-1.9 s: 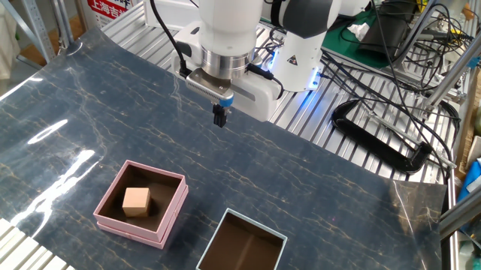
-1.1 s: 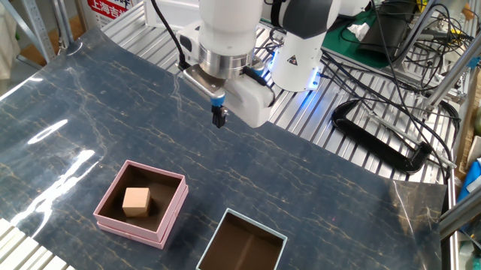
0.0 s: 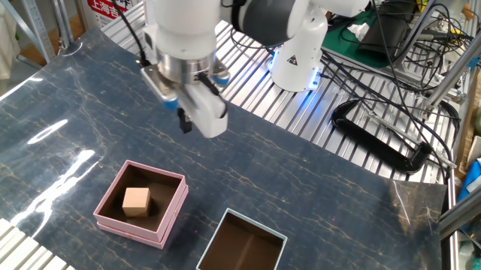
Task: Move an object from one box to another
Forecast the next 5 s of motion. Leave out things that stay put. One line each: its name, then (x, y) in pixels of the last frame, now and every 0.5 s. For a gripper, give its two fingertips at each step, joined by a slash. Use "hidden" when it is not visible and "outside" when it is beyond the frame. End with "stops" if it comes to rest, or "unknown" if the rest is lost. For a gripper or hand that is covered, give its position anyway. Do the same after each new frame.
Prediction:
gripper: (183, 130)/(183, 130) (180, 130)/(180, 130) (180, 131)/(180, 131) (180, 131)/(180, 131) (179, 132)/(179, 132) (168, 139)/(168, 139) (150, 149)/(150, 149) (143, 160)/(143, 160) (138, 173)/(138, 173) (136, 182)/(136, 182) (133, 188)/(133, 188)

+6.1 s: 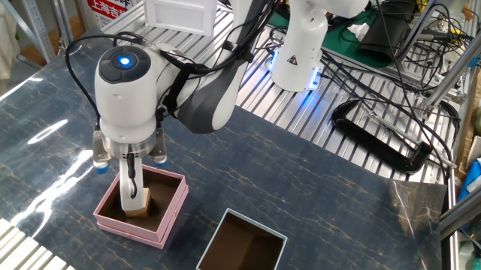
gripper: (133, 188)/(133, 188) (132, 174)/(134, 207) (131, 182)/(133, 214) (131, 183)/(133, 215) (132, 184)/(134, 216) (136, 184)/(137, 216) (136, 185)/(137, 216) (136, 185)/(137, 216) (136, 185)/(137, 216) (136, 191)/(137, 207) (134, 180)/(135, 197)

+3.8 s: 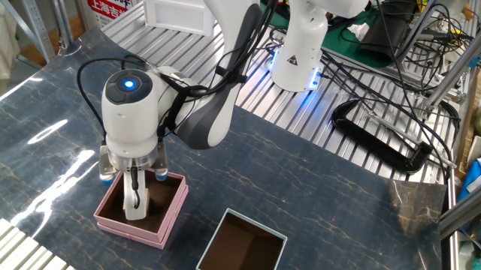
wooden cube: (137, 203) (137, 203) (136, 197) (136, 187) (150, 178) (166, 173) (172, 172) (172, 172) (199, 194) (214, 199) (214, 197)
gripper: (136, 185)/(137, 216) (136, 192)/(137, 208) (136, 189)/(137, 205) (134, 175)/(135, 192) (145, 164)/(148, 181) (163, 159)/(166, 176) (169, 158)/(173, 175) stops

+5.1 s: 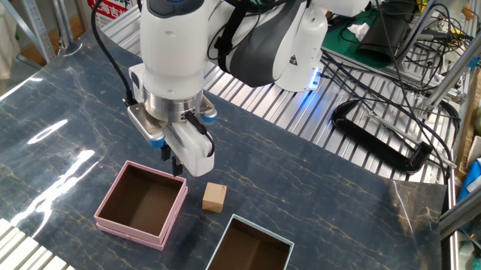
gripper: (167, 161)/(176, 173) (168, 162)/(175, 172) (168, 163)/(175, 171) (184, 169)/(189, 177) (203, 173)/(207, 179) (215, 174)/(217, 179) (218, 176)/(219, 179) (219, 175)/(220, 177) stops

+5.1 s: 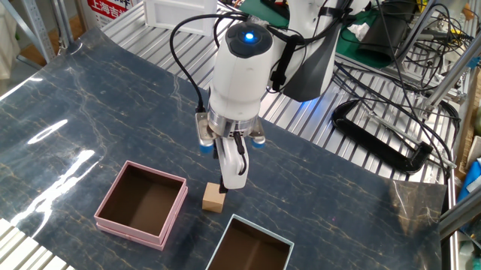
gripper: (219, 174)/(220, 175) (217, 160)/(222, 191) (219, 162)/(217, 192) (219, 166)/(216, 196) (221, 177)/(216, 206) (219, 180)/(214, 209) (218, 183)/(212, 212) (218, 183)/(213, 212) (218, 183)/(213, 212) (218, 183)/(213, 212) (216, 188)/(214, 203)

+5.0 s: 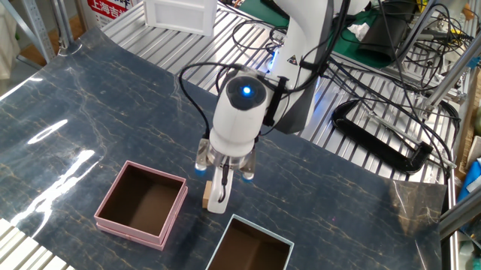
wooden cube: (214, 196) (217, 187) (227, 189) (230, 197) (232, 202) (234, 202) (234, 202) (238, 211) (242, 221) (245, 231) (249, 242)
gripper: (216, 188)/(214, 203) (219, 178)/(218, 195) (229, 180)/(228, 197) (234, 188)/(232, 206) (234, 192)/(232, 211) (233, 192)/(234, 211) (232, 192)/(236, 211) (237, 201)/(240, 220) (246, 221)/(248, 241) (249, 235)/(251, 255) (250, 237)/(251, 257)

